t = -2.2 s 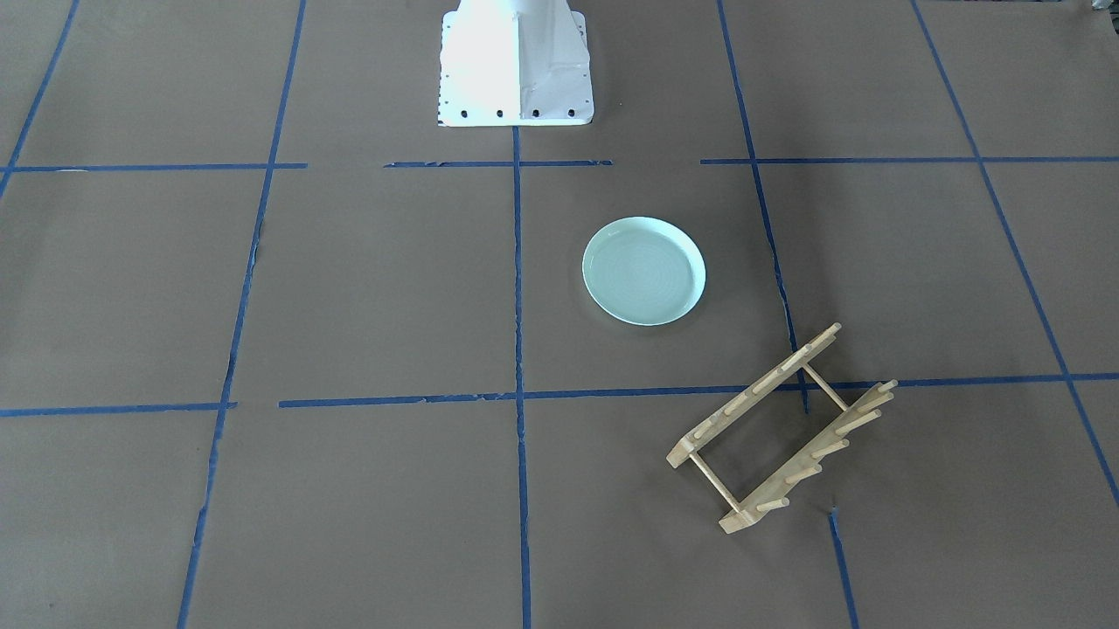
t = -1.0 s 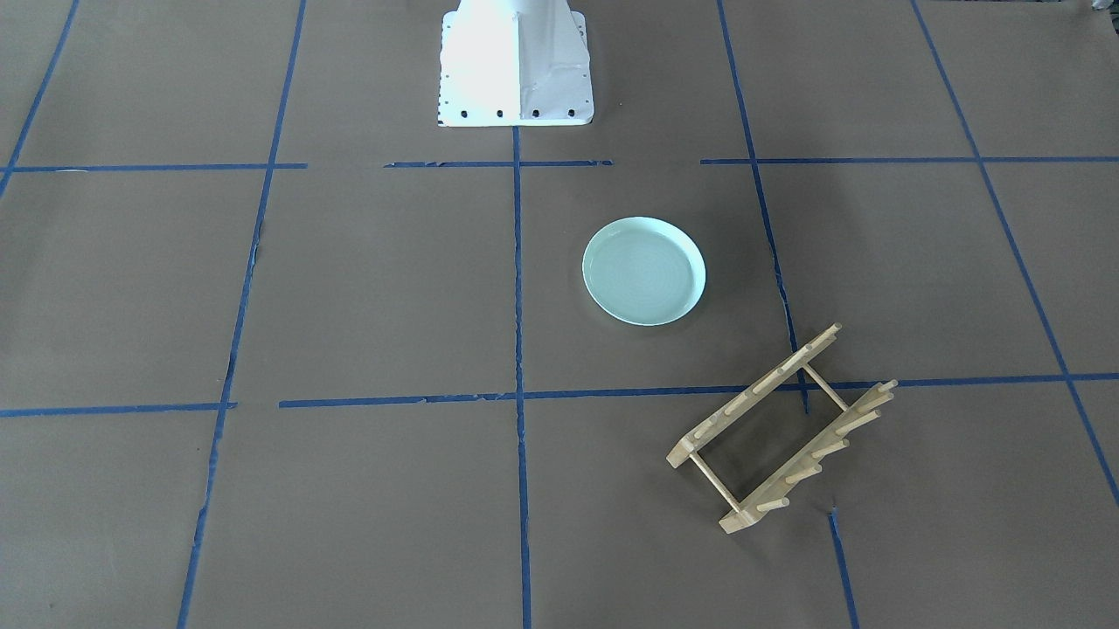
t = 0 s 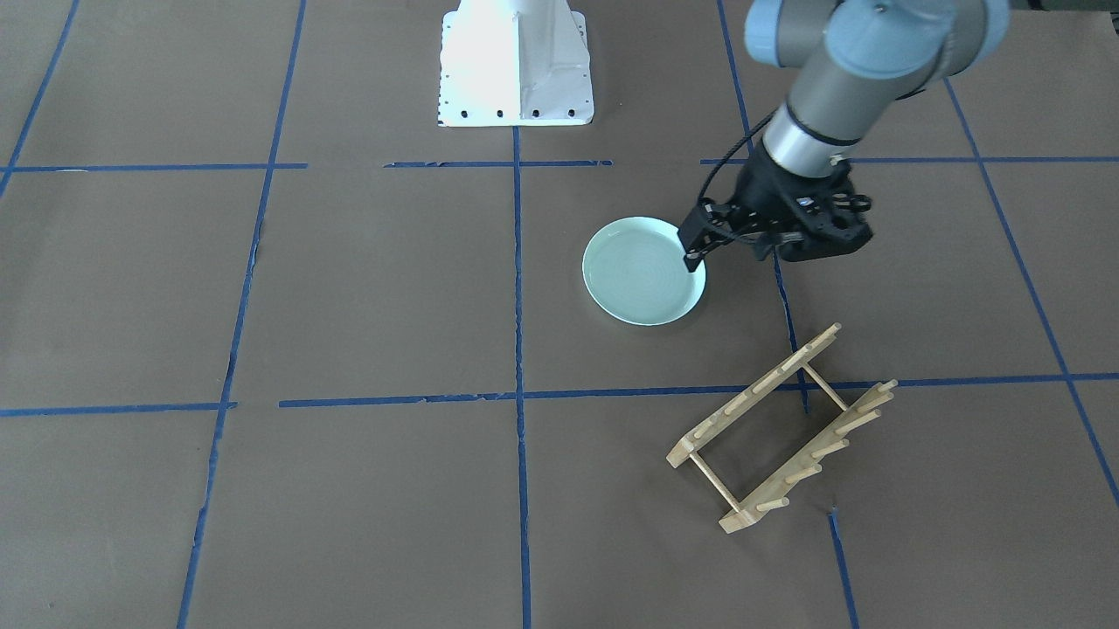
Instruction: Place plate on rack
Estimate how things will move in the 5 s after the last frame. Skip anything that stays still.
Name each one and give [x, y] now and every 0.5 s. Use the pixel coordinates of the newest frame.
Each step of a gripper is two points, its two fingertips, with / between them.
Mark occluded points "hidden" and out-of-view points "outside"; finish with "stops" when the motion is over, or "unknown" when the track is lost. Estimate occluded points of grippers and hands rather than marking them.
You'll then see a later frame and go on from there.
light mint plate: [643, 271] [643, 271] [644, 271] [646, 270] [648, 269] [644, 271] [638, 274] [622, 282] [588, 300] [702, 325] [782, 380]
robot's left gripper: [756, 257]/[693, 265] [659, 274]/[601, 296] [630, 277]/[580, 299] [605, 283]/[588, 290] [603, 284]/[590, 289] [603, 285]/[595, 289] [599, 286]/[596, 287] [567, 287]/[565, 288] [537, 276]/[535, 276] [664, 274]/[662, 273] [787, 332]/[787, 330]

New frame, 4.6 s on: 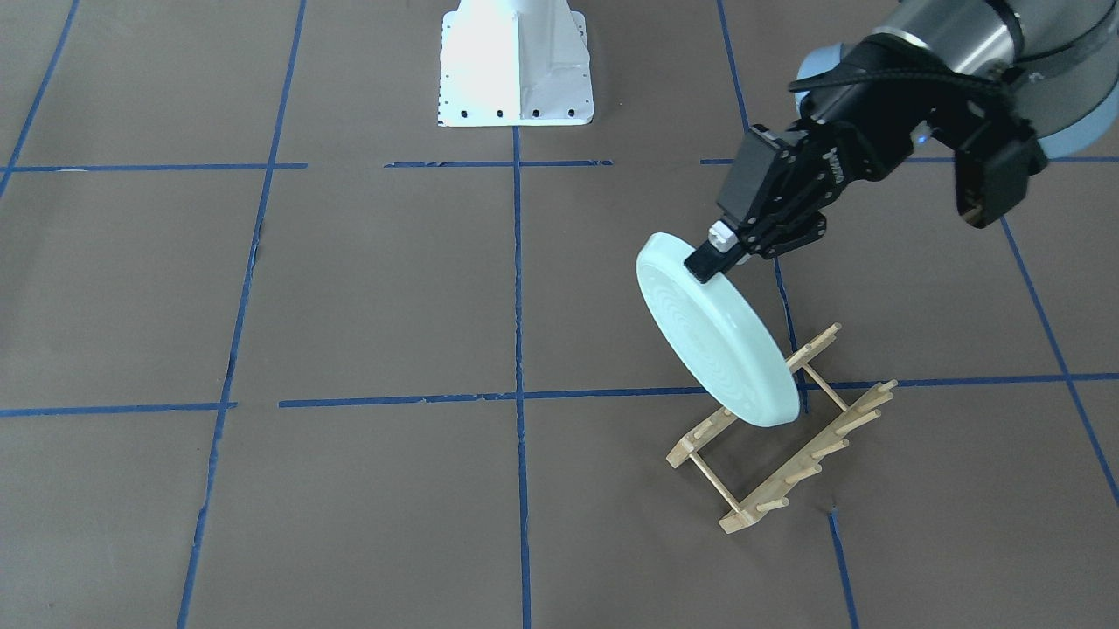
light mint plate: [717, 328] [791, 388] [830, 429] [831, 447] [818, 452] [794, 447] [779, 447] [769, 450] stops
robot's left gripper: [688, 277]/[686, 276] [795, 340]/[794, 339] [825, 394]/[824, 393] [824, 419]/[823, 418] [808, 419]/[808, 418] [785, 415]/[785, 414] [767, 420]/[766, 419] [768, 421]/[763, 419] [788, 411]/[760, 408] [887, 349]/[830, 351] [1096, 297]/[1015, 290]

